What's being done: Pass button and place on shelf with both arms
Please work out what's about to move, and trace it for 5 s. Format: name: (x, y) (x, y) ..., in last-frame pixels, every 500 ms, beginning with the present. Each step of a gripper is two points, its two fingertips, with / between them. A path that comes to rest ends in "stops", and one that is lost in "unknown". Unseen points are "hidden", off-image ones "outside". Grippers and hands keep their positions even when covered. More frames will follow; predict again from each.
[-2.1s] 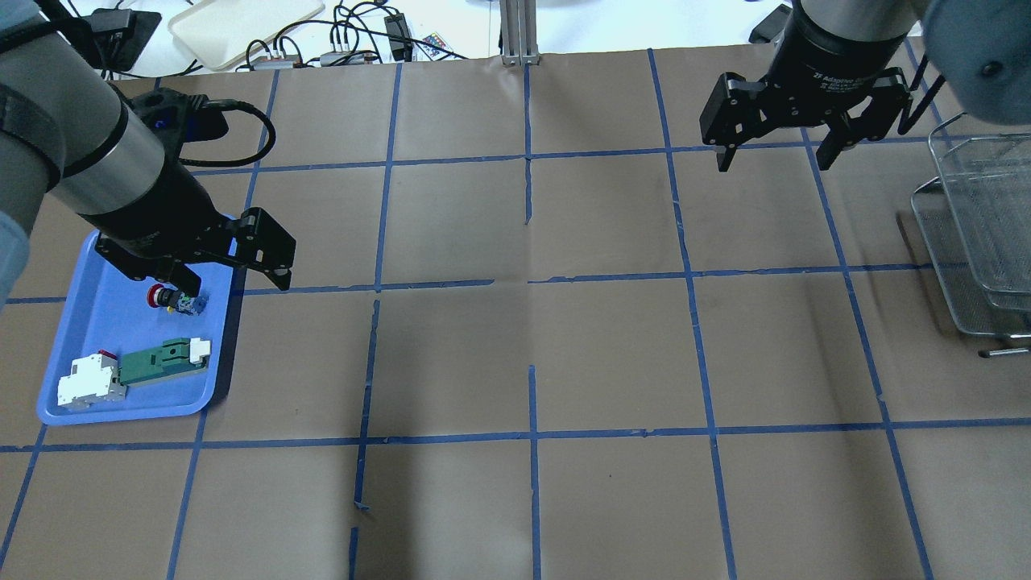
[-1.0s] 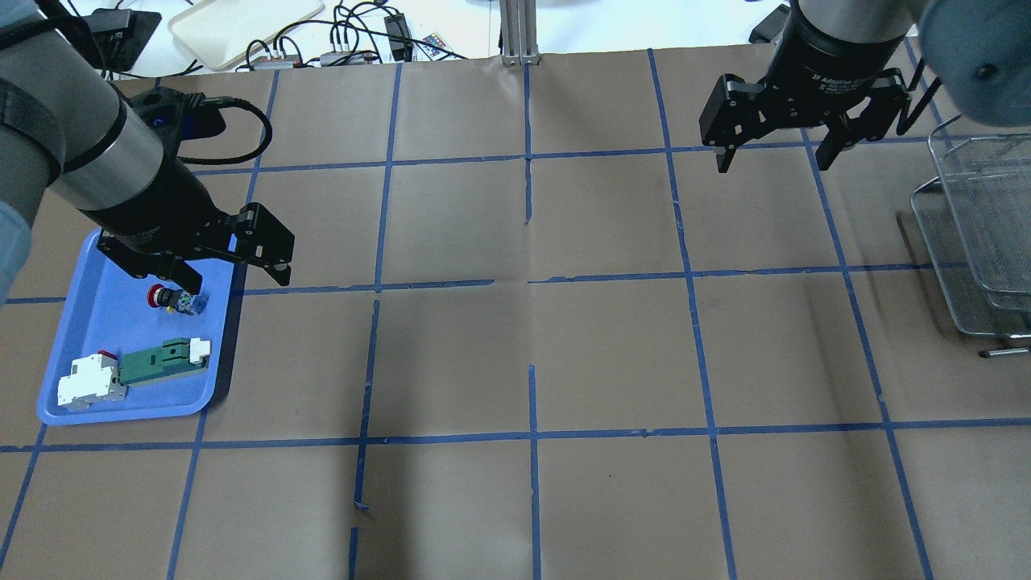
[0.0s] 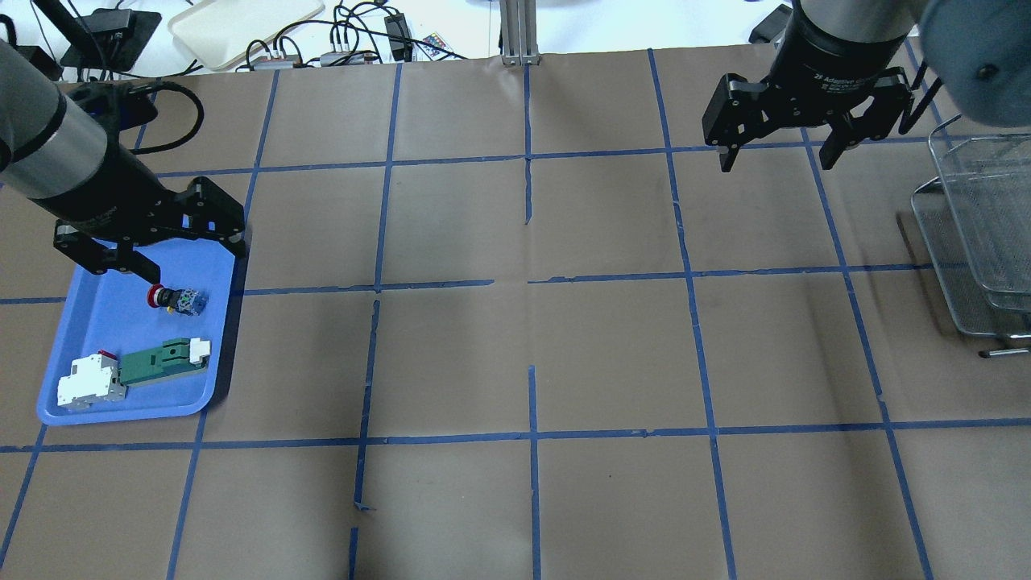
red push button: (176, 300) (176, 300) (176, 300) (176, 300) (176, 300) (176, 300) (176, 300) (176, 300) (171, 297) (168, 293) (194, 252)
robot's left gripper: (161, 276)/(239, 252) (62, 275)/(126, 228) (26, 282)/(72, 225) (74, 295)/(101, 239) (117, 301)/(131, 247) (145, 306)/(153, 253) (154, 313)/(162, 262) (162, 315)/(169, 268) (170, 308)/(174, 283) (164, 302)/(168, 280) (180, 265)/(184, 241)
robot's right gripper: (729, 165)/(820, 162) (729, 163)/(820, 161) (731, 164)/(822, 161) (732, 166)/(824, 163) (732, 167)/(824, 164) (732, 172)/(823, 170) (731, 175)/(822, 172) (730, 175)/(821, 173) (729, 175)/(820, 173) (727, 172)/(817, 171) (709, 159)/(796, 153)

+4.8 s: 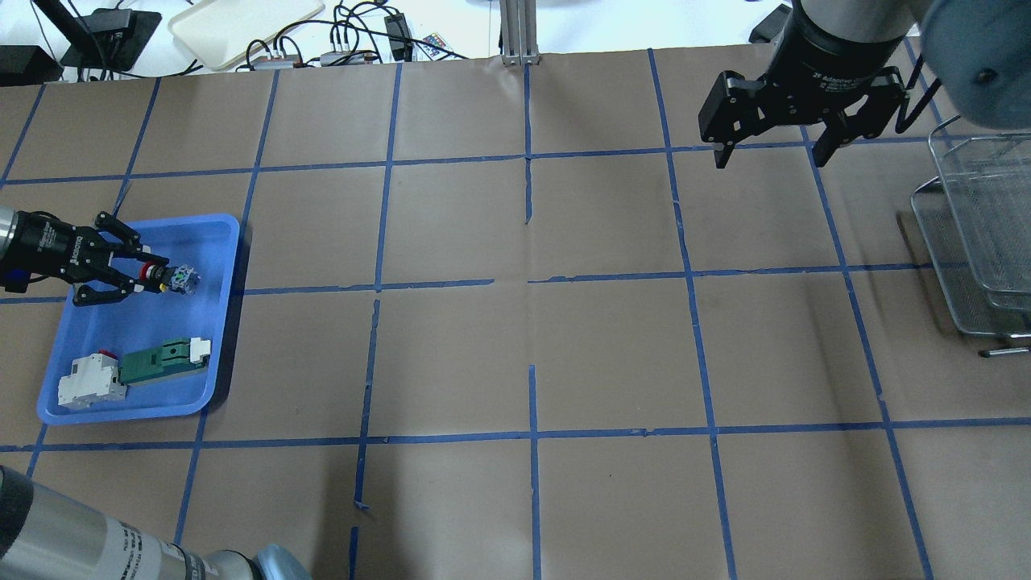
red push button: (169, 279) (231, 227) (354, 185) (461, 178) (540, 183) (592, 199) (613, 196) (620, 188) stops
robot's left gripper: (164, 289)/(168, 266) (225, 232)/(227, 209) (351, 199)/(352, 175) (448, 194)/(447, 168) (533, 199)/(528, 172) (575, 217)/(569, 190) (596, 213)/(590, 185) (603, 207)/(596, 178) (606, 205)/(599, 176) stops
robot's right gripper: (723, 163)/(813, 161) (708, 164)/(787, 141) (740, 185)/(781, 126) (767, 193)/(779, 127) (742, 188)/(733, 117) (731, 208)/(718, 135) (695, 238)/(683, 166) (678, 235)/(673, 163) (659, 218)/(662, 147) (650, 221)/(654, 152) (634, 223)/(637, 157)

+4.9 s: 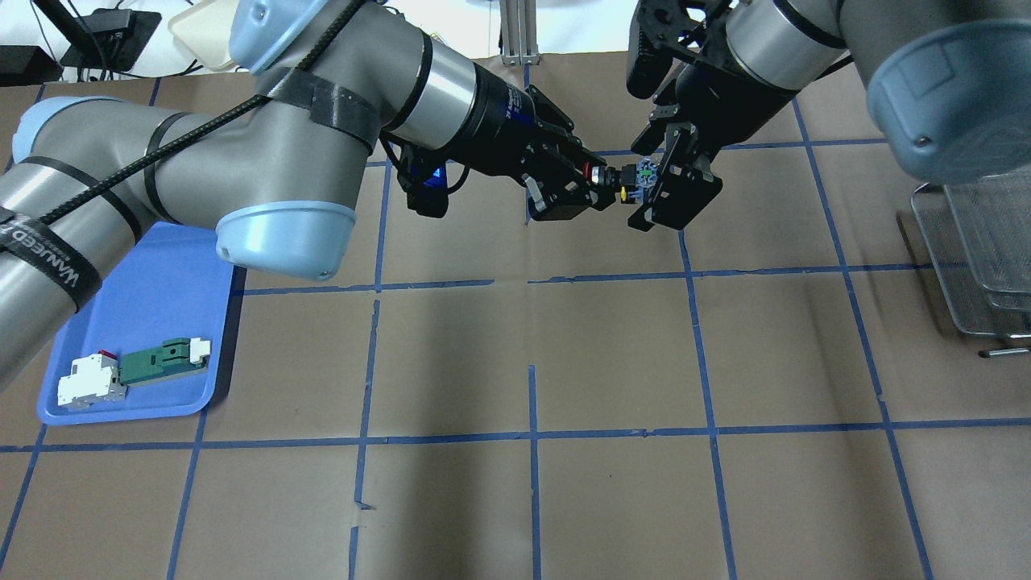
red push button: (625, 182) (623, 179) (622, 177) (622, 175) (627, 168) (662, 151) (793, 141) (922, 150) (980, 172) (1012, 197) (1014, 197)
robot's left gripper: (609, 201)/(602, 172) (610, 201)/(602, 171) (610, 197)/(602, 167) (612, 195)/(602, 163) (627, 211)/(606, 143) (570, 191)/(552, 131) (427, 173)/(418, 104) (281, 216)/(320, 153) (208, 227)/(280, 183) (157, 259)/(246, 237) (163, 276)/(250, 274)
robot's right gripper: (637, 224)/(639, 156) (630, 209)/(632, 168) (629, 204)/(630, 173) (628, 204)/(629, 173) (628, 196)/(629, 165) (669, 173)/(670, 144) (802, 158)/(800, 132) (938, 166)/(935, 140) (1022, 186)/(1017, 160) outside (1024, 191)/(1021, 130)

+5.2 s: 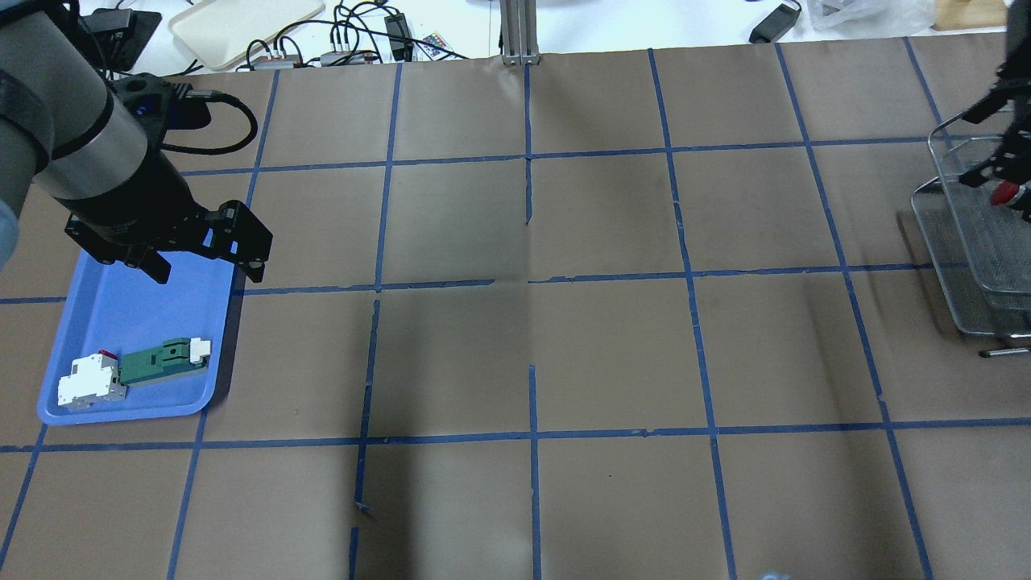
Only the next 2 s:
robot's right gripper: (967, 177)/(969, 118) (742, 165)/(767, 109) (690, 159)/(752, 110) (728, 163)/(810, 137) (712, 151)/(796, 140)

